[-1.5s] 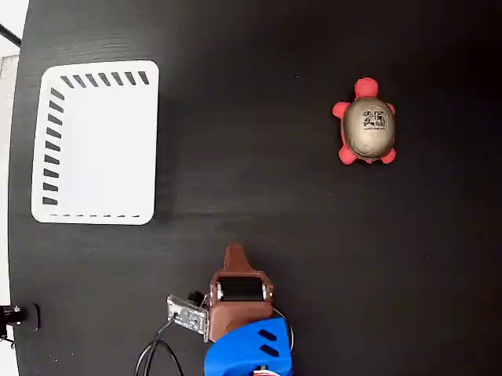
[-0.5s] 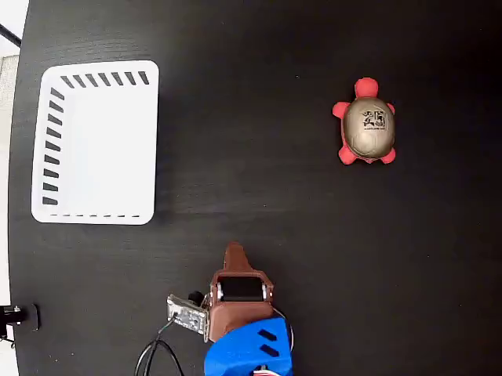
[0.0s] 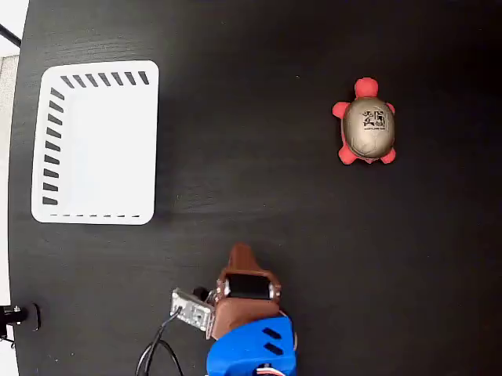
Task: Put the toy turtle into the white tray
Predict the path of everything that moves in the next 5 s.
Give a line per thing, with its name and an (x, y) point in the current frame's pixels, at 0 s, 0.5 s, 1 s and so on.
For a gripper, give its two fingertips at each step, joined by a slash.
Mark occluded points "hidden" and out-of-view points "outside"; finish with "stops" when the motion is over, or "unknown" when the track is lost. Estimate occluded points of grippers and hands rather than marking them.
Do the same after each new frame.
brown robot gripper: (241, 244)/(240, 249) (289, 207)/(274, 217) (338, 170)/(308, 184) (384, 134)/(340, 153) (395, 129)/(343, 148) (401, 128)/(343, 142) (400, 127)/(340, 137) (397, 126)/(337, 136) (396, 127)/(339, 135) (391, 128)/(345, 135) (390, 128)/(347, 134)

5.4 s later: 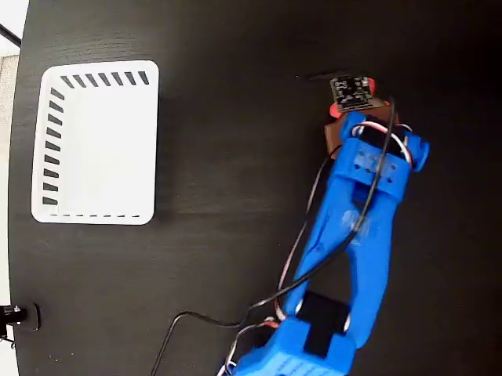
red toy turtle with gold shell: (366, 126) (232, 65) (136, 111) (98, 139) (93, 138) (93, 137) (104, 127) (112, 123) stops
brown robot gripper: (387, 128)/(344, 136) (248, 43)/(225, 85) (141, 81)/(139, 133) (96, 109)/(106, 161) (85, 110)/(103, 159) (85, 108)/(103, 158) (78, 92)/(104, 158) (78, 87)/(104, 158) (63, 123)/(90, 174) (94, 158)/(109, 194) (161, 190)/(166, 213)

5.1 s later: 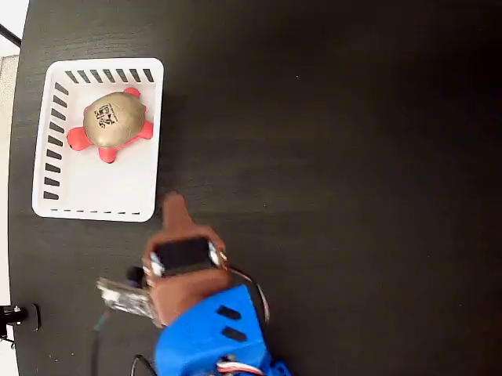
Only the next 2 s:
brown robot gripper: (173, 194)/(177, 215) (217, 220)/(220, 233) (229, 237)/(230, 245) (230, 245)/(231, 251) (232, 254)/(232, 256)

